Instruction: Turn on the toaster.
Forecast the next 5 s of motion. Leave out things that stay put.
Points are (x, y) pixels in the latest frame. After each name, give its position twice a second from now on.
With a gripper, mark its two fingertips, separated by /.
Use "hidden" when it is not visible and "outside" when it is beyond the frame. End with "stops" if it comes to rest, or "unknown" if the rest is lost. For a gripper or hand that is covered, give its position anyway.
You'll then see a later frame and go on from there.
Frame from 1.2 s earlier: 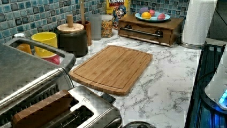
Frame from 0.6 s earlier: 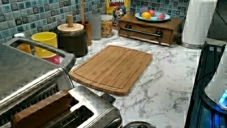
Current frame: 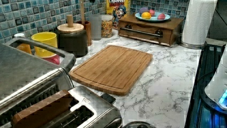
black toaster lever: (108, 99) (108, 99) (108, 99) (108, 99) (108, 99) (108, 99) (108, 99) (108, 99) (108, 101) (108, 102) (109, 104)
brown toast slice: (43, 112) (43, 112) (43, 112) (43, 112) (43, 112) (43, 112) (43, 112) (43, 113) (44, 115) (44, 116) (45, 121)
black robot gripper: (92, 3)/(93, 1) (94, 23)/(95, 22) (96, 37)/(97, 35) (103, 50)/(103, 48) (107, 62)/(107, 60) (110, 73)/(110, 71) (112, 85)/(112, 83) (106, 100)/(106, 98) (105, 102)/(105, 100) (105, 103)/(105, 100) (105, 108)/(106, 106)

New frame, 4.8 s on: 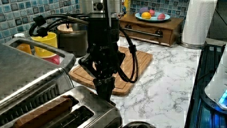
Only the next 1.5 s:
brown toast slice: (44, 118) (46, 124) stops
black robot gripper: (105, 105)/(105, 103) (105, 112)/(106, 110) (106, 114)/(109, 112) (111, 115)/(114, 113)

